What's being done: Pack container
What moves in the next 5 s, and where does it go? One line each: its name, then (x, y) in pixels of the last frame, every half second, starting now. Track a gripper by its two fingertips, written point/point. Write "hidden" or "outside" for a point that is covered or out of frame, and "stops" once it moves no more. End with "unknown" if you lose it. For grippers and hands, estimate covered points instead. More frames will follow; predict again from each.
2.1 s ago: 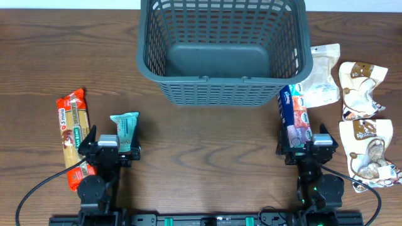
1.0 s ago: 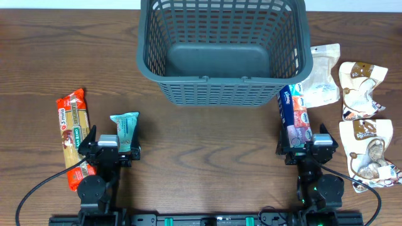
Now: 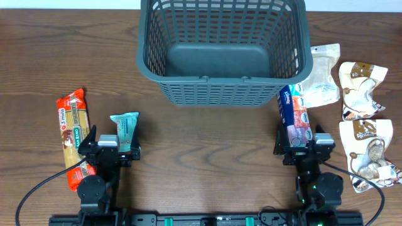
robot's right gripper: (280, 127)/(312, 127) (292, 134)/(329, 134) (295, 133)/(334, 132) (307, 110)/(346, 104) (312, 117)/(347, 117) (299, 124)/(330, 125) (295, 121)/(324, 122) (285, 124)/(313, 124) (280, 128)/(306, 128) (280, 130)/(304, 130) (287, 130)/(306, 129)

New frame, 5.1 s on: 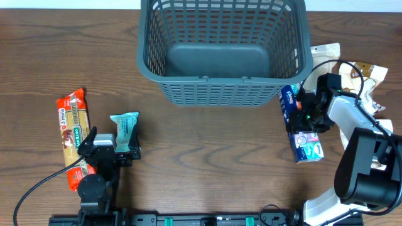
Kleenex tissue multipack: (301, 122) (303, 118) (321, 85) (332, 42) (283, 32) (238, 42) (230, 67) (220, 78) stops
robot's right gripper: (290, 129)/(303, 129) (293, 127)/(300, 127) (309, 86)/(318, 86) (334, 34)/(345, 33) (259, 28)/(267, 18) (237, 57)/(240, 49) (233, 85)/(243, 60) (231, 72)/(245, 47) outside (326, 33)/(360, 31) (310, 62)/(339, 61)

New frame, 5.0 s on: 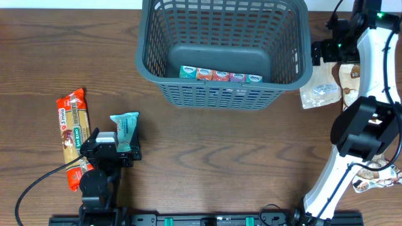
plain white pouch: (320, 76) (320, 76) (320, 76) (321, 77) (324, 78) (297, 59) (269, 41) (242, 22) (228, 58) (235, 59) (235, 59)
robot's right gripper: (310, 62)/(339, 61) (310, 72)/(338, 70) (312, 75)/(340, 74) (306, 85)/(332, 84) (315, 85)/(316, 85) (318, 73)/(320, 73) (352, 0)/outside (254, 32)/(255, 30) (234, 66)/(237, 53) (237, 53)/(246, 22) (383, 8)/outside

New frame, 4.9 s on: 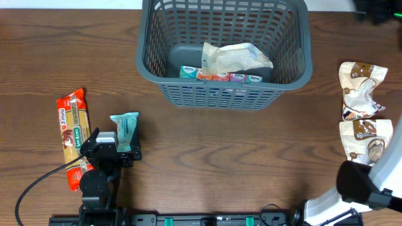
crumpled cream and brown mushroom bag: (362, 91) (362, 91) (362, 91) (362, 91) (362, 91) (363, 91) (360, 86) (355, 79) (328, 67) (282, 51) (240, 43)
robot's right gripper: outside (390, 50)/outside (366, 76)/(393, 80) (359, 82)/(387, 87) (345, 98)/(372, 103) (347, 95)/(372, 100) (356, 96)/(359, 97) (351, 92)/(351, 92) (366, 24)/(366, 24) (282, 12)/(282, 12) (234, 41)/(234, 41)

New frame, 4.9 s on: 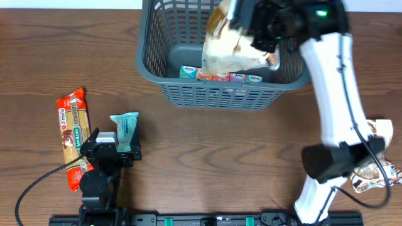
crumpled cream and brown mushroom bag: (242, 36) (234, 61) stops
robot's right gripper: (239, 36)/(239, 36) (221, 49)/(221, 49) outside (352, 56)/(389, 55) (347, 100)/(390, 104) (329, 144)/(369, 150) (330, 137)/(366, 133) (352, 137)/(387, 138) (361, 150)/(393, 156) (358, 154)/(388, 160) (355, 155)/(382, 161)

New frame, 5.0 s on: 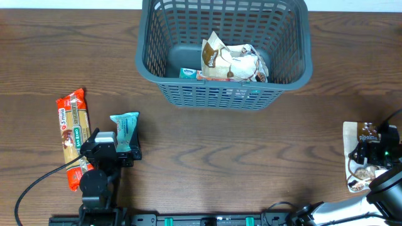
cream and brown mushroom bag: (369, 156) (367, 154) (362, 136) (353, 65) (317, 25) (240, 31) (217, 53) (218, 62) (217, 65) stops
robot's left gripper: (99, 130)/(133, 129) (99, 130)/(133, 129) (99, 130)/(133, 129) (99, 130)/(133, 129) (99, 130)/(133, 129) (99, 130)/(133, 129) (99, 130)/(133, 129) (99, 130)/(133, 129) (97, 134)/(130, 131) (82, 129)/(121, 124) (94, 126)/(129, 122)
robot's right gripper: (355, 155)/(382, 161) (365, 155)/(370, 156) (359, 135)/(363, 136) (347, 58)/(351, 57) (308, 9)/(313, 5) (241, 22)/(243, 16) (216, 58)/(217, 54) (215, 82)/(222, 54) (217, 39)/(236, 10) outside (357, 44)/(392, 52)

